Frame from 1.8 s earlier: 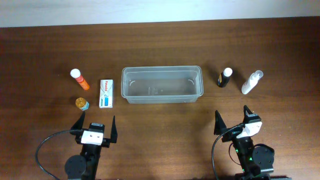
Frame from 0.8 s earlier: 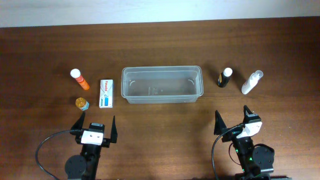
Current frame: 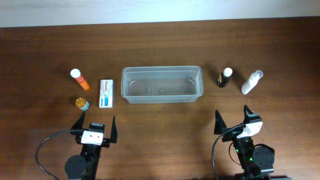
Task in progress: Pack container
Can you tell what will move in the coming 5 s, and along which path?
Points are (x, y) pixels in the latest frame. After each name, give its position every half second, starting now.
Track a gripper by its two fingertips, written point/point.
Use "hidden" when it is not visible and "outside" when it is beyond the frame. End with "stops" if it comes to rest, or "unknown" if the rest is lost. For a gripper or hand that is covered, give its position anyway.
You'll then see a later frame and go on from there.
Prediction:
white spray bottle: (252, 82) (252, 82) (252, 82) (252, 82) (252, 82) (252, 82) (252, 82) (258, 74) (264, 66) (248, 60) (209, 61)
robot's right gripper: (217, 111)/(241, 107) (221, 89)/(246, 89) (213, 78)/(232, 80) (250, 74)/(269, 86) (250, 73)/(268, 84) (249, 76)/(261, 83) (248, 77)/(260, 81) (251, 78)/(256, 80) (257, 67)/(262, 69) (256, 48)/(262, 49) (204, 54)/(209, 53)

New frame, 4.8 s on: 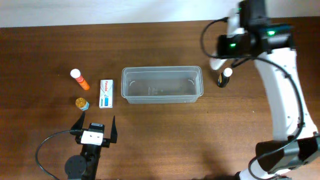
white spray bottle: (220, 57) (198, 68) (193, 76) (192, 78) (191, 80) stops
robot's right gripper: (218, 50)/(223, 50) (193, 61)/(198, 60) (189, 69)/(194, 68) (187, 70)/(191, 69) (186, 74)/(191, 74) (184, 74)/(193, 73) (184, 68)/(196, 66) (213, 54)/(233, 55) (221, 63)/(240, 65) (218, 76)/(232, 77) (222, 78)/(226, 78)

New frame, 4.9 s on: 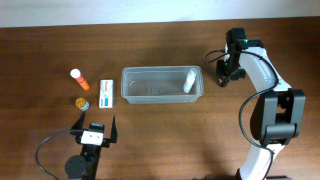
dark bottle with white cap: (225, 78) (229, 71) (222, 64) (197, 62) (182, 74) (181, 86) (182, 86) (182, 87) hidden (188, 89) (189, 90)
robot's right gripper: (222, 78)/(227, 78) (225, 74)/(229, 74) (227, 60)/(231, 61) (192, 65)/(196, 64) (178, 77)/(184, 75) (178, 89)/(183, 87) (179, 90)/(184, 89) (179, 89)/(184, 89) (181, 94)/(187, 93) (181, 93)/(191, 93) (178, 94)/(197, 93)

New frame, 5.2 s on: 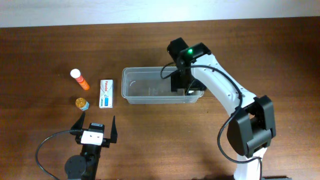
robot's left gripper: (86, 112)/(113, 117) (86, 112)/(113, 117) (86, 112)/(113, 117) (86, 112)/(113, 117) (79, 112)/(108, 115) (80, 94)/(106, 98) (93, 100)/(116, 102) (66, 99)/(92, 94) (66, 98)/(90, 92) (71, 99)/(92, 94) (72, 77)/(91, 74)
robot's right gripper: (178, 89)/(197, 89) (176, 75)/(200, 74) (239, 46)/(267, 54) (274, 49)/(301, 63) stops

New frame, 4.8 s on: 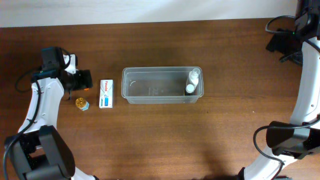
orange tube with white cap: (80, 80) (80, 80) (80, 80) (80, 80) (81, 76) (97, 63) (119, 55) hidden (133, 77) stops
robot's left gripper: (70, 85)/(91, 81) (72, 75)/(89, 72) (73, 74)/(86, 73) (76, 74)/(82, 74) (76, 76)/(82, 75) (92, 52)/(99, 53) (126, 54)/(133, 56) (128, 61)/(135, 63) (133, 68)/(139, 70) (134, 68)/(140, 70) (135, 67)/(141, 69)

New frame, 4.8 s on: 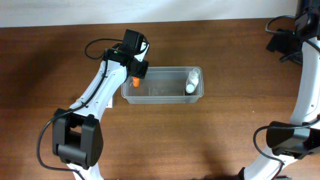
small jar with gold lid: hidden hidden hidden hidden hidden (82, 104) (82, 104) (82, 104) (83, 104) (85, 101) (85, 92)
robot's left gripper: (135, 68)/(141, 70) (135, 67)/(141, 69) (134, 68)/(141, 71) (129, 68)/(142, 72) (123, 56)/(145, 63) (68, 73)/(95, 68) (70, 94)/(94, 86) (75, 102)/(97, 94) (80, 106)/(93, 101) (82, 105)/(90, 102) (78, 99)/(87, 96)

